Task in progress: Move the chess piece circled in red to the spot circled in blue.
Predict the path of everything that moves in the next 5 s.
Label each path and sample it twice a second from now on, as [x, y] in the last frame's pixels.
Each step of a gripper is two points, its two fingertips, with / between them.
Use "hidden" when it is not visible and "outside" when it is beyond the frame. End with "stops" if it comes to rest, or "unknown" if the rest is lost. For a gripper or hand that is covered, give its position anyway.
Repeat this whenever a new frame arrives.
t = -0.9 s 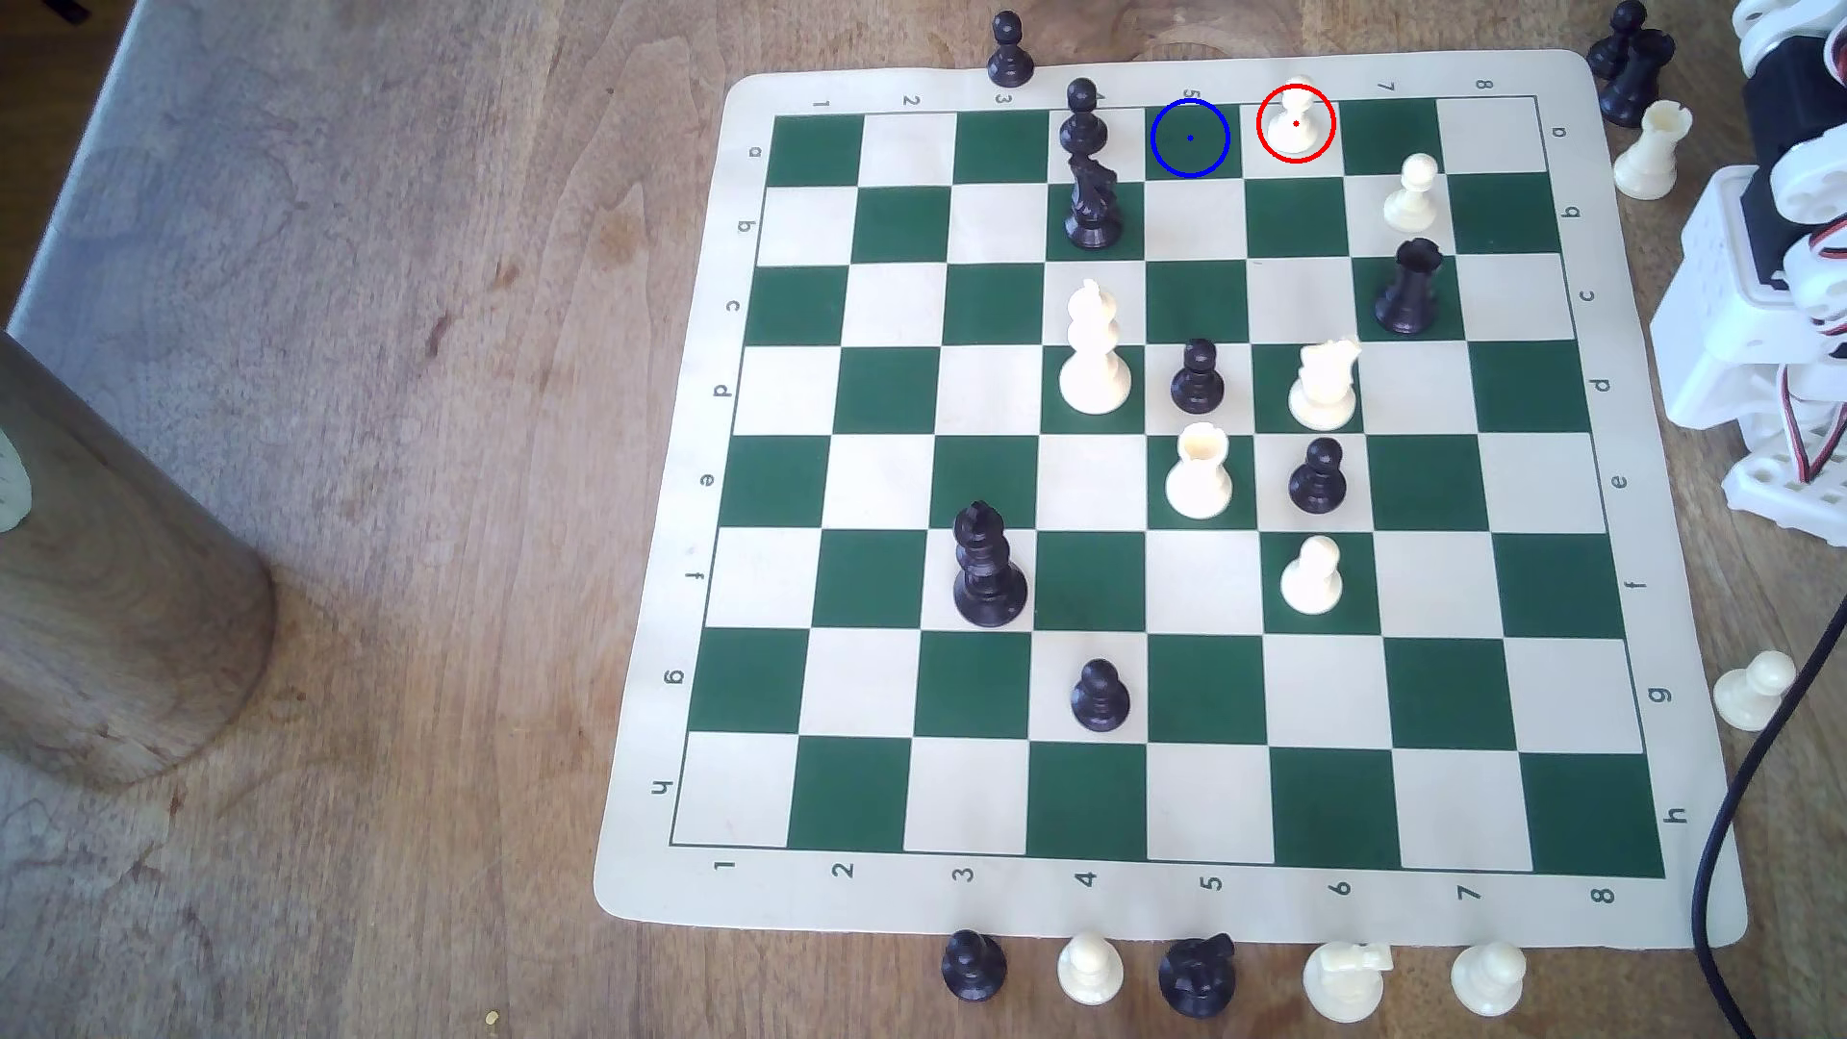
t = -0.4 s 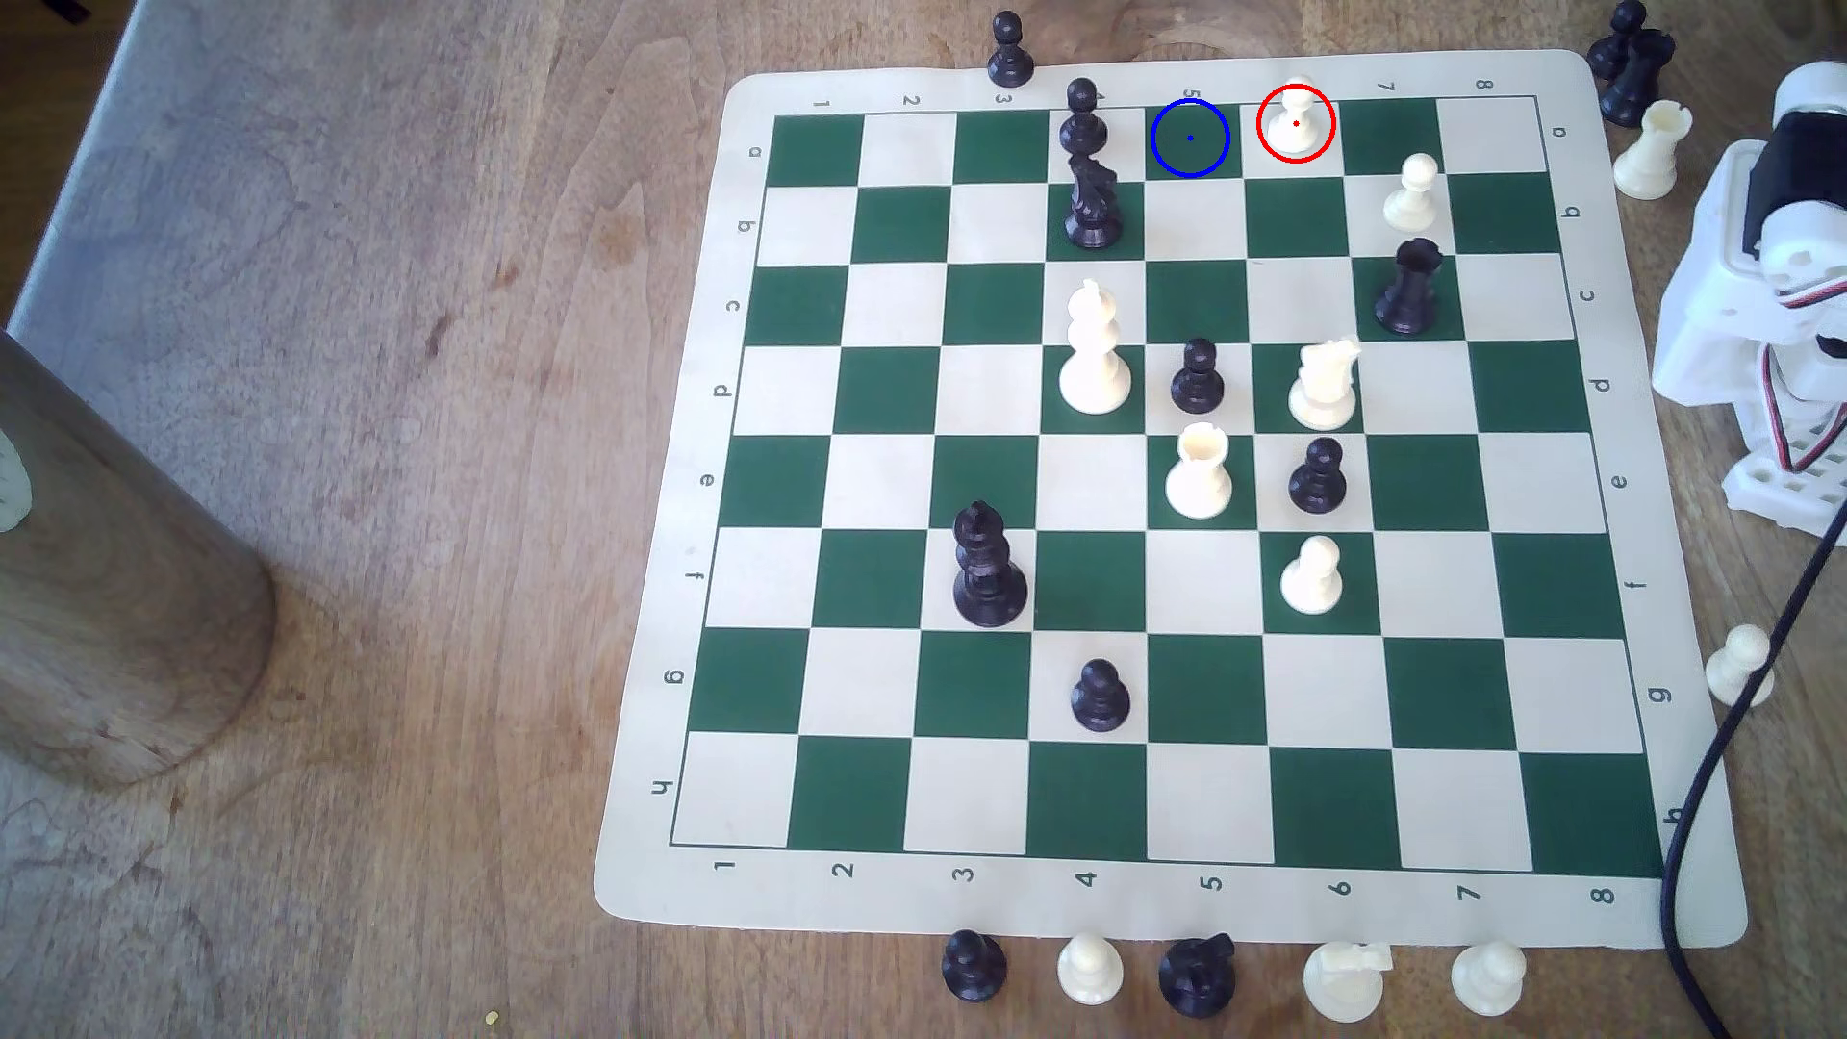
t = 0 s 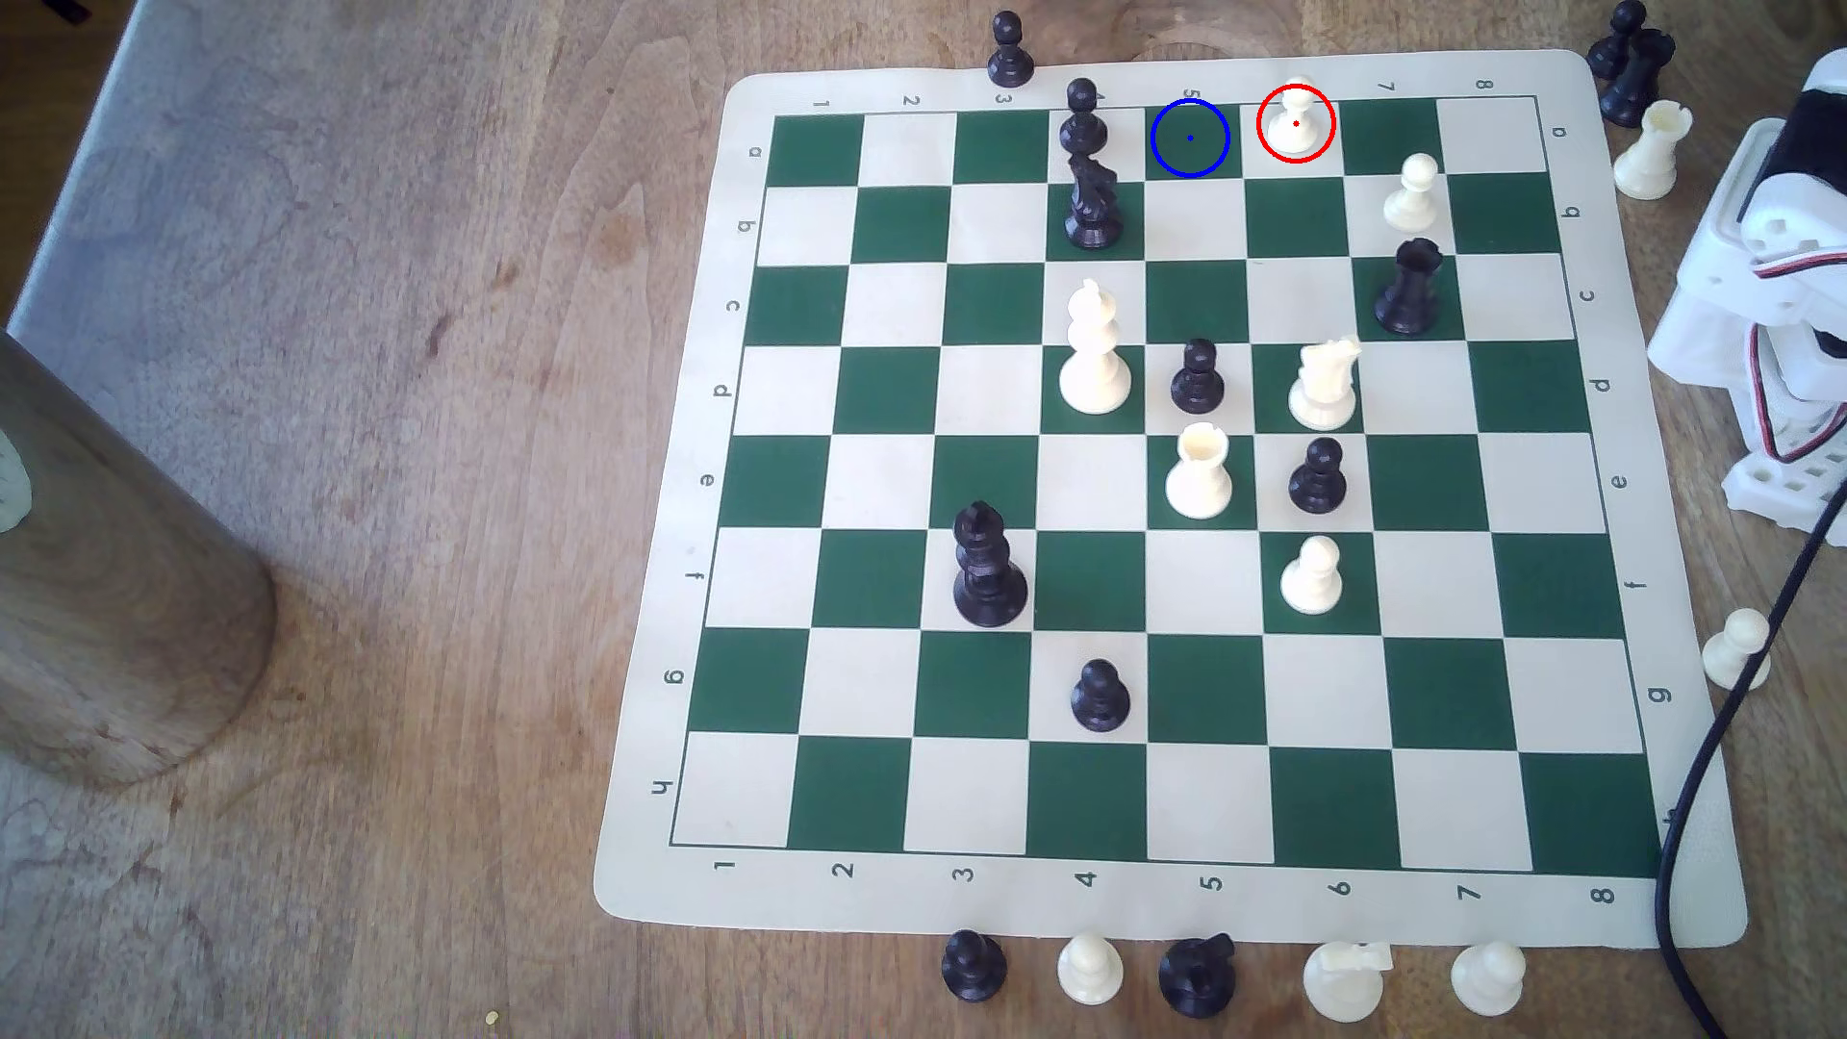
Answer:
white pawn: [1296, 118] [1296, 118] [1296, 118] [1296, 118] [1296, 118] [1296, 118] [1296, 118] [1296, 118] [1274, 94] [1246, 64] [1224, 56]
gripper: outside outside [1416, 12]/outside [1312, 64]/[1344, 35] [1294, 81]/[1326, 54] [1278, 93]/[1309, 67] [1267, 108]/[1297, 82] [1266, 112]/[1286, 95] [1261, 121]/[1273, 110] [1265, 76]/[1277, 65] [1181, 58]/[1193, 47]

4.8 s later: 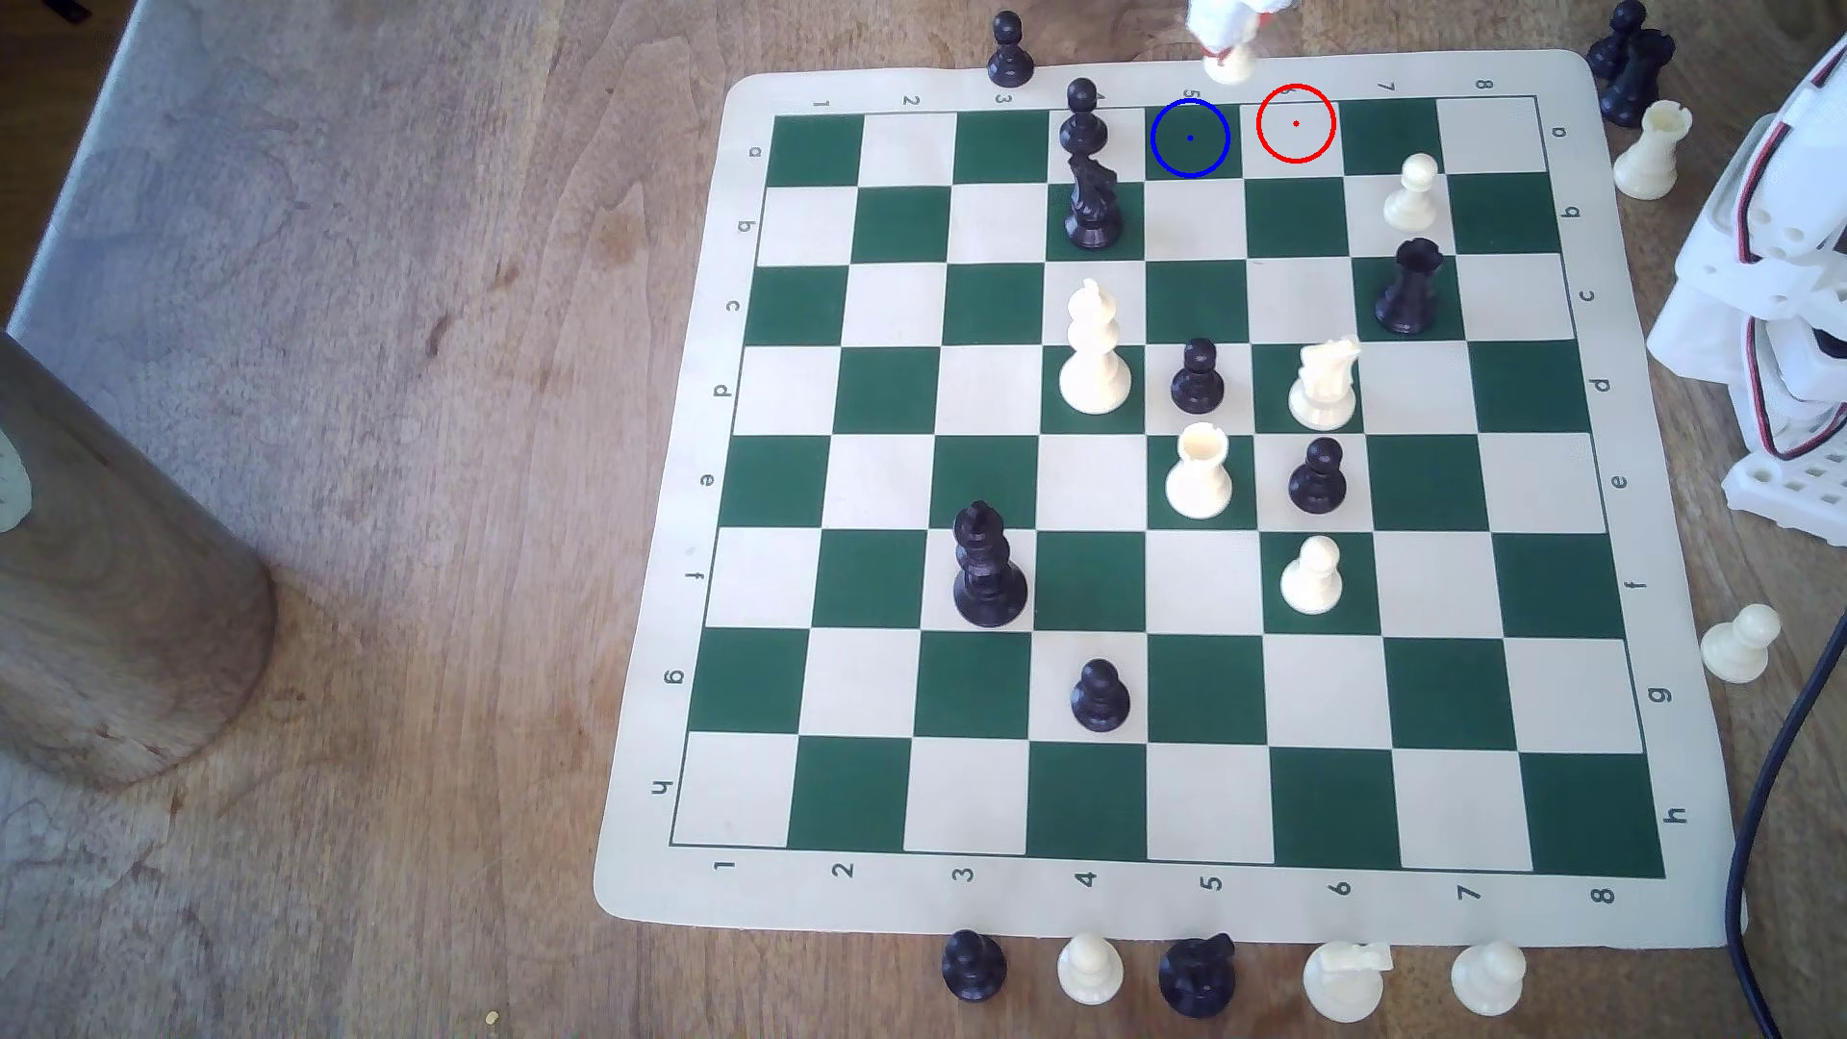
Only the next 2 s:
white pawn: [1229, 46] [1215, 72] [1201, 98] [1189, 119] [1189, 124]
gripper: [1204, 53]/[1217, 42] [1153, 90]/[1165, 79] [1152, 109]/[1164, 99] [1158, 127]/[1171, 116] [1176, 132]/[1212, 97]

